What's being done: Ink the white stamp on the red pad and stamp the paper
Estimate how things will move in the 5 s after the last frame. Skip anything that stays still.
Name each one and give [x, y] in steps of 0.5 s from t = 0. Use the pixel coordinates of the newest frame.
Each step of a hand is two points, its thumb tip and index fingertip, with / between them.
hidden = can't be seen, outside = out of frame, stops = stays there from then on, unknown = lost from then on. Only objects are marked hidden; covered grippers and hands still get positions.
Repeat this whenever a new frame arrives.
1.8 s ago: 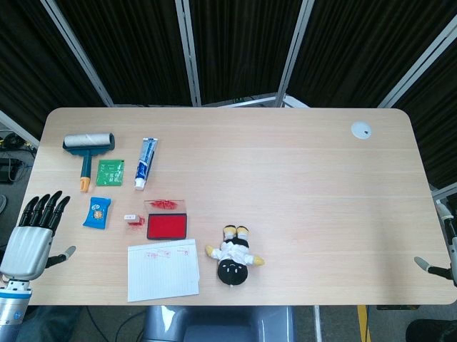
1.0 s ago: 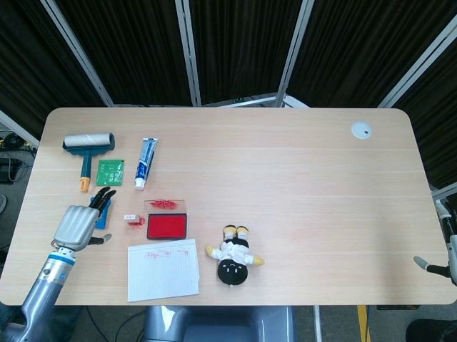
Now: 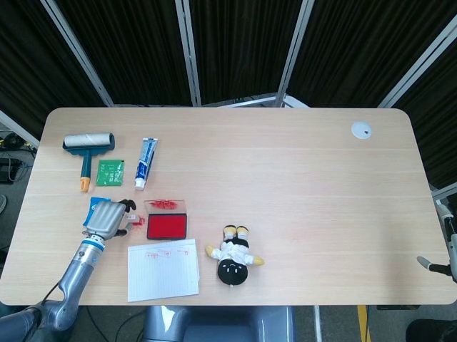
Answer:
small white stamp: [132, 219] [132, 219] [133, 219] [136, 217] [159, 223] [164, 227] [165, 227] [164, 228] [172, 239] [179, 250] [180, 258]
left robot hand: [131, 224]/[135, 209] [131, 221]/[133, 212] [132, 220]/[134, 213] [136, 218]/[137, 212] [158, 225]/[160, 217] [164, 229]/[166, 220] [165, 229]/[168, 221] [165, 231]/[167, 222] [172, 241]/[175, 232] [178, 253]/[181, 244] [180, 260]/[184, 252]
right robot hand: [418, 257]/[438, 205] [418, 258]/[438, 206] [418, 258]/[438, 206] [418, 258]/[439, 206] [421, 258]/[443, 206] [424, 257]/[447, 206] [424, 257]/[448, 206] [425, 258]/[448, 206] [425, 258]/[449, 207] [427, 258]/[451, 207] [428, 259]/[453, 207]

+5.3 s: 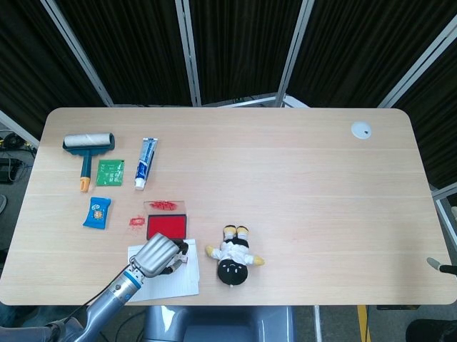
small white stamp: [180, 258] [182, 261] [182, 261] [182, 261] [182, 260] [177, 255] [167, 257] [163, 261] stops
left robot hand: [181, 261]/[184, 253] [182, 263]/[186, 255] [182, 263]/[186, 255] [182, 264]/[186, 256] [182, 263]/[185, 255] [177, 258]/[180, 250] [167, 259]/[169, 251] [163, 265]/[165, 256] stops

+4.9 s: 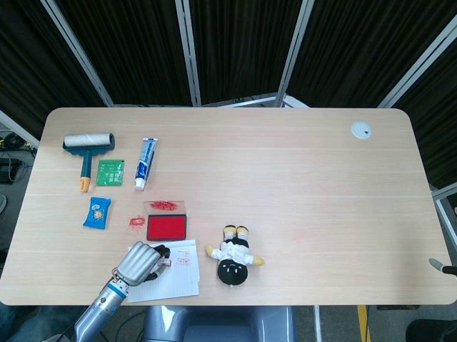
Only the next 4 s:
small white stamp: [164, 262] [165, 262] [165, 262] [159, 255] [144, 237] [129, 226] stops
left robot hand: [165, 266]/[167, 257] [165, 266]/[167, 258] [165, 266]/[167, 258] [160, 258]/[162, 250] [146, 241]/[146, 232] [131, 229]/[131, 220] [130, 228]/[130, 219] [131, 233]/[132, 219] [131, 239]/[133, 217]

